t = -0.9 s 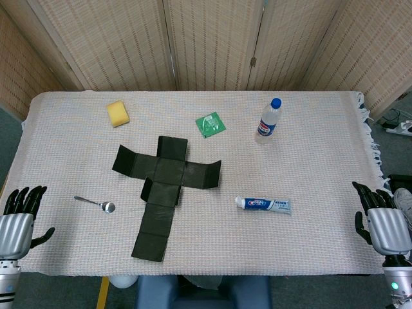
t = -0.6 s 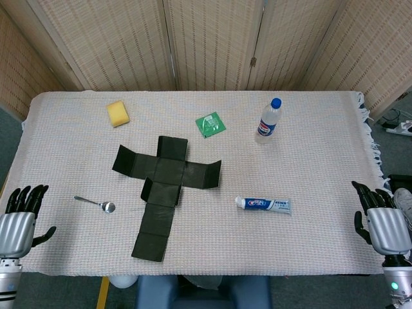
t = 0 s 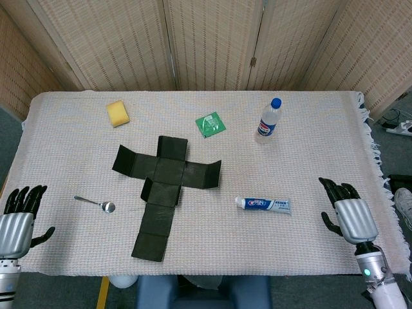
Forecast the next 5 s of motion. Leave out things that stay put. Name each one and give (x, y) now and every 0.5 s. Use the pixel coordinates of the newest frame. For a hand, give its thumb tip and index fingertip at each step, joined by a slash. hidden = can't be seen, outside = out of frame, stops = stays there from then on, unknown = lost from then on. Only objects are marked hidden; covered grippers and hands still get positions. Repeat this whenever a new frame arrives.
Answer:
blue and white toothpaste tube: (263, 205) (263, 205) (263, 205) (263, 205) (261, 205) (249, 204) (223, 199) (210, 200) (207, 201) (206, 201) (203, 200)
left robot hand: (54, 228)/(46, 187) (51, 231)/(42, 189) (50, 232)/(42, 191) (51, 232)/(43, 191) (54, 231)/(47, 189) (68, 224)/(67, 187) (106, 211)/(121, 187) (140, 212)/(161, 197) (159, 216)/(178, 206) (158, 215)/(177, 204) (153, 214)/(173, 200)
right robot hand: (323, 213)/(320, 178) (272, 213)/(261, 182) (263, 212)/(250, 186) (262, 212)/(252, 191) (259, 211)/(251, 195) (247, 209)/(239, 197) (223, 203)/(213, 193) (211, 204)/(199, 193) (207, 206)/(194, 194) stops

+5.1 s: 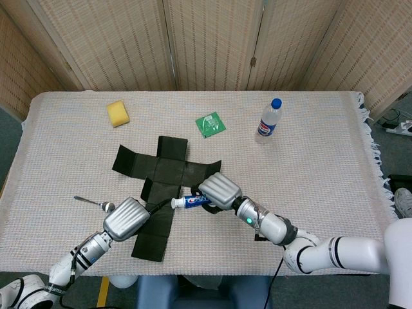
blue and white toothpaste tube: (202, 200) (196, 201) (180, 207) (163, 208) (159, 209) (158, 209) (167, 207) (207, 203) (224, 201) stops
left robot hand: (152, 214)/(172, 200) (139, 212)/(143, 172) (122, 199)/(135, 152) (142, 203)/(153, 158) (154, 208)/(165, 162) (162, 211)/(170, 164) (153, 205)/(162, 158) (144, 203)/(141, 157) (133, 202)/(125, 157) (100, 196)/(92, 151) (64, 198)/(59, 164)
right robot hand: (203, 205)/(193, 193) (197, 207)/(189, 194) (178, 213)/(173, 198) (162, 214)/(156, 198) (157, 216)/(151, 198) (158, 217)/(151, 198) (164, 212)/(160, 195) (203, 209)/(197, 196) (220, 206)/(206, 190) (245, 193)/(227, 168) (312, 194)/(297, 171)

